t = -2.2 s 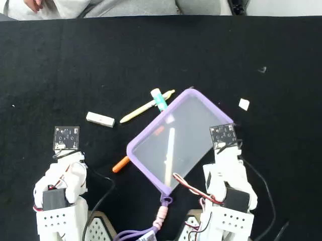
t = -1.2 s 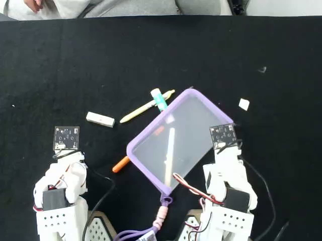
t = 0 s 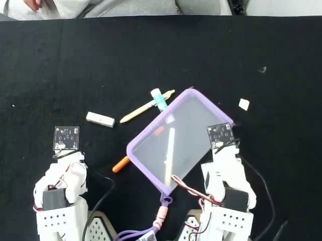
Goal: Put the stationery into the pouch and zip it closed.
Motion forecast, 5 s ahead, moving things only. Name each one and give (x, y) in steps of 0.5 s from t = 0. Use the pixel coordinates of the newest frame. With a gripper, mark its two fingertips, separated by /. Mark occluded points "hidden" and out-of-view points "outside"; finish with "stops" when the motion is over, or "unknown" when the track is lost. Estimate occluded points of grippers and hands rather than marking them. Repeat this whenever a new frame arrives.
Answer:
left gripper: (68, 155)/(73, 155) (68, 155)/(73, 155) (68, 155)/(73, 155) (68, 155)/(73, 155) (68, 155)/(73, 155) (66, 155)/(71, 155) (23, 177)/(27, 174) (17, 176)/(21, 172) (23, 166)/(27, 163) (64, 157)/(69, 157) (107, 161)/(113, 165)
right gripper: (217, 149)/(222, 148) (197, 162)/(201, 159) (168, 180)/(171, 174) (141, 196)/(142, 187) (127, 219)/(126, 209) (126, 220)/(125, 210) (131, 220)/(130, 209) (136, 205)/(137, 195) (141, 186)/(143, 177) (184, 145)/(190, 139) (227, 116)/(236, 112)

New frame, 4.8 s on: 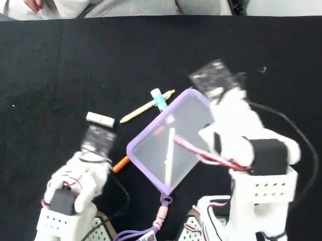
purple mesh zipper pouch: (180, 141) (180, 141) (187, 136) (187, 136) (187, 136) (187, 136) (210, 129) (231, 118) (235, 116) stops
teal and white glue stick: (163, 106) (163, 106) (166, 104) (166, 104) (166, 104) (166, 104) (180, 99) (190, 93) stops
left gripper: (95, 151)/(100, 153) (127, 176)/(133, 184) (157, 155)/(160, 157) (151, 157)/(157, 168) (145, 160)/(153, 179) (145, 162)/(154, 185) (162, 140)/(176, 160) (172, 111)/(186, 126) (125, 117)/(136, 126) (65, 132)/(72, 135) (4, 148)/(8, 144)
right gripper: (216, 117)/(225, 113) (243, 113)/(253, 110) (243, 113)/(253, 110) (245, 112)/(254, 109) (247, 111)/(256, 108) (249, 110)/(257, 107) (249, 110)/(257, 107) (261, 111)/(270, 109) (236, 123)/(243, 118) (200, 138)/(206, 130) (164, 153)/(169, 141)

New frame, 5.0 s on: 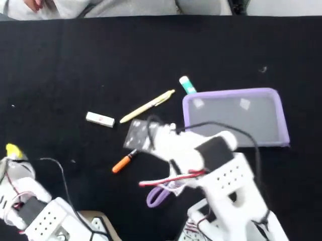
purple mesh zipper pouch: (235, 118) (235, 118) (235, 118) (235, 118) (235, 118) (235, 118) (235, 118) (233, 117) (229, 114) (221, 112) (217, 106)
left gripper: (4, 148)/(8, 144) (7, 157)/(11, 153) (10, 164)/(13, 161) (10, 163)/(14, 160) (10, 163)/(14, 160) (10, 163)/(14, 160) (10, 163)/(14, 160) (10, 163)/(14, 160) (10, 163)/(14, 160) (11, 162)/(15, 159) (18, 158)/(22, 155)
right gripper: (164, 153)/(169, 141) (155, 176)/(157, 160) (151, 196)/(147, 178) (166, 205)/(153, 190) (167, 204)/(153, 189) (168, 203)/(155, 188) (169, 197)/(159, 186) (163, 177)/(160, 172) (150, 139)/(150, 134) (143, 102)/(146, 97) (162, 50)/(167, 45)

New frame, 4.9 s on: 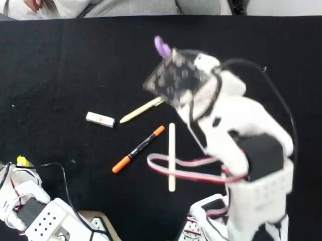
purple mesh zipper pouch: (219, 110) (209, 90) (198, 91) (187, 92) (176, 93) (166, 94) (165, 96) (157, 91) (140, 96) (123, 111) (114, 125)
left gripper: (15, 159)/(19, 156) (29, 153)/(34, 151) (70, 135)/(83, 136) (111, 117)/(132, 121) (143, 98)/(169, 107) (140, 83)/(160, 95) (139, 76)/(152, 80) (132, 69)/(148, 70) (117, 84)/(134, 91) (98, 117)/(115, 124) (89, 130)/(106, 138)
right gripper: (167, 59)/(171, 55) (143, 13)/(148, 9) (133, 13)/(139, 9) (123, 13)/(129, 9) (113, 12)/(119, 8) (106, 12)/(111, 8) (112, 11)/(118, 7) (137, 5)/(143, 1) (154, 8)/(163, 5) (174, 27)/(190, 23) (180, 8)/(193, 7)

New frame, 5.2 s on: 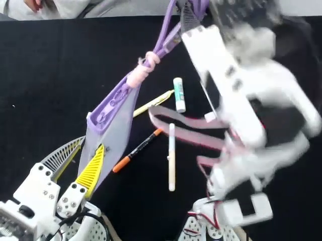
purple mesh zipper pouch: (111, 131) (109, 130) (133, 123) (197, 74) (194, 79) (177, 143) (187, 143) (196, 131) (199, 113) (216, 126) (219, 132)
left gripper: (86, 136)/(103, 144) (78, 139)/(96, 148) (62, 148)/(69, 151) (76, 142)/(80, 145) (84, 144)/(88, 147) (105, 131)/(136, 150) (103, 124)/(135, 141) (85, 117)/(119, 130) (82, 116)/(116, 127) (85, 116)/(117, 127) (89, 124)/(120, 137)
right gripper: (183, 0)/(194, 0) (203, 0)/(213, 0) (233, 0)/(243, 0) (211, 0)/(221, 0) (208, 11)/(220, 2) (211, 56)/(226, 39) (231, 62)/(248, 47) (270, 57)/(283, 46) (317, 53)/(321, 48) (321, 69)/(321, 64) (321, 64)/(321, 60)

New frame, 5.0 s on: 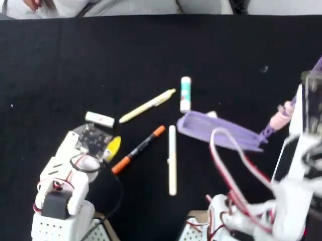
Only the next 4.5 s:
purple mesh zipper pouch: (219, 132) (218, 138) (217, 143) (217, 146) (217, 146) (216, 148) (217, 148) (219, 140) (220, 133) (221, 128)
orange and black marker: (138, 149) (138, 149) (138, 149) (138, 149) (137, 147) hidden (98, 61) (128, 64) (183, 77) (208, 84)
left gripper: (89, 124)/(120, 137) (101, 136)/(128, 152) (115, 140)/(135, 158) (129, 143)/(142, 161) (133, 143)/(139, 151) (123, 125)/(130, 130) (96, 66)/(107, 65) (127, 68)/(142, 69) (181, 80)/(196, 83) (204, 90)/(219, 96)
right gripper: (321, 64)/(321, 60) (319, 56)/(321, 51) (318, 51)/(321, 46) (318, 47)/(321, 42) (318, 47)/(321, 42) (317, 46)/(321, 41) (317, 43)/(321, 39) (314, 26)/(321, 24) (312, 19)/(321, 17) (312, 14)/(321, 12)

